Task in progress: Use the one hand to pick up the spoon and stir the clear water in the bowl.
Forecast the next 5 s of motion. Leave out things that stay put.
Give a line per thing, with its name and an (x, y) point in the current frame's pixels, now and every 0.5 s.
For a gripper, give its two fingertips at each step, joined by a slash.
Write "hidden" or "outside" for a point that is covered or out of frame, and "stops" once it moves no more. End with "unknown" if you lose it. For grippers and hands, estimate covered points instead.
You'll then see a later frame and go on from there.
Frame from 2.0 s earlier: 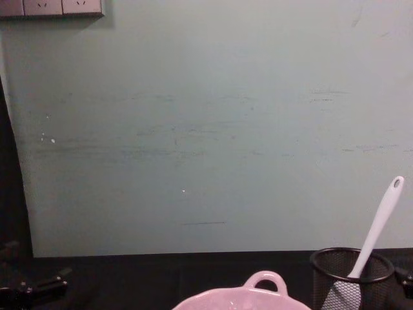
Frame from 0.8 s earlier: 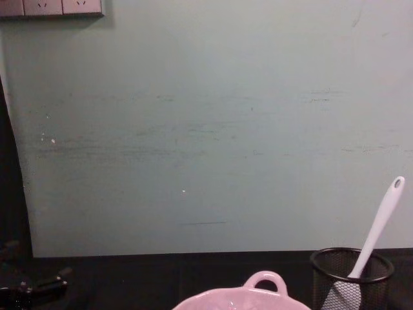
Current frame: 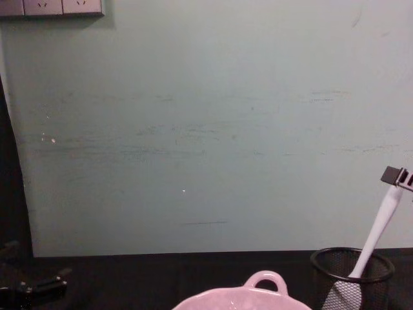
white silicone spatula: (363, 256) (362, 255) (362, 254) (361, 253) (357, 238) (352, 222) (347, 207) (348, 207) (331, 126) (252, 178) (223, 263)
robot's right gripper: (387, 174)/outside (371, 179)/(400, 201) (380, 181)/(397, 194) (384, 182)/(388, 186) (358, 156)/(363, 157) (333, 133)/(338, 132) (333, 126)/(338, 125) (333, 126)/(338, 125) (311, 45)/(316, 43) (231, 96)/(237, 94) (203, 183)/(209, 180)

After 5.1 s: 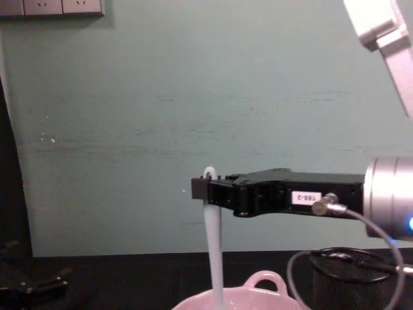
white silicone spatula: (217, 280) (213, 271) (253, 263) (236, 276) (208, 278) (235, 260) (268, 256) (213, 287) (190, 280) (251, 259) (267, 273)
robot's right gripper: (196, 186)/(202, 184) (194, 186)/(199, 184) (245, 174)/(250, 172) (218, 188)/(224, 185) (168, 187)/(173, 185) (218, 174)/(223, 173) (253, 171)/(258, 170) (194, 189)/(200, 187) (168, 188)/(173, 186) (237, 174)/(242, 172) (250, 180)/(256, 178)

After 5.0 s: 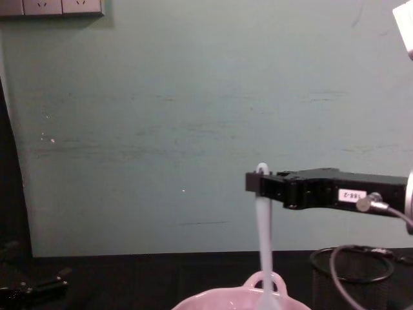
white silicone spatula: (267, 273) (190, 280) (212, 272) (257, 264) (234, 278) (211, 279) (247, 265) (264, 264) (233, 281) (210, 285) (246, 269)
robot's right gripper: (250, 180)/(256, 178) (172, 182)/(178, 180) (192, 185)/(197, 183) (252, 173)/(257, 171) (212, 188)/(218, 186) (171, 187)/(177, 186) (220, 178)/(225, 177) (260, 172)/(265, 171) (211, 192)/(217, 190) (168, 193)/(174, 191) (226, 182)/(232, 181)

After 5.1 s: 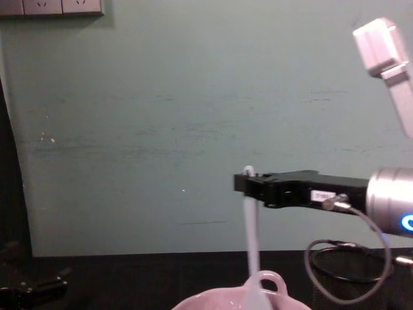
white silicone spatula: (254, 265) (265, 272) (236, 279) (202, 283) (203, 286) (205, 289) (206, 293) (252, 209) (318, 150) (350, 176) (360, 213)
robot's right gripper: (239, 181)/(245, 179) (252, 180)/(257, 179) (191, 195)/(197, 193) (179, 190)/(185, 188) (248, 178)/(253, 177) (251, 184)/(256, 183) (186, 195)/(192, 193) (220, 127)/(226, 125) (311, 53)/(316, 51) (327, 96)/(332, 94) (351, 126)/(357, 126)

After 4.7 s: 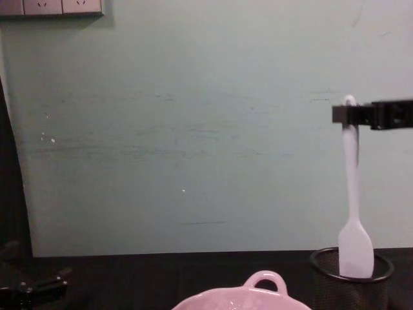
white silicone spatula: (354, 198) (364, 223) (368, 243) (361, 250) (359, 256) (362, 263) (369, 265) stops
robot's right gripper: (338, 115)/(344, 114) (360, 136)/(365, 136) (375, 157)/(381, 159) (369, 167)/(374, 169) (370, 174)/(374, 176) (373, 184)/(377, 187) (376, 185)/(389, 194) (391, 195)/outside outside outside (410, 259)/outside

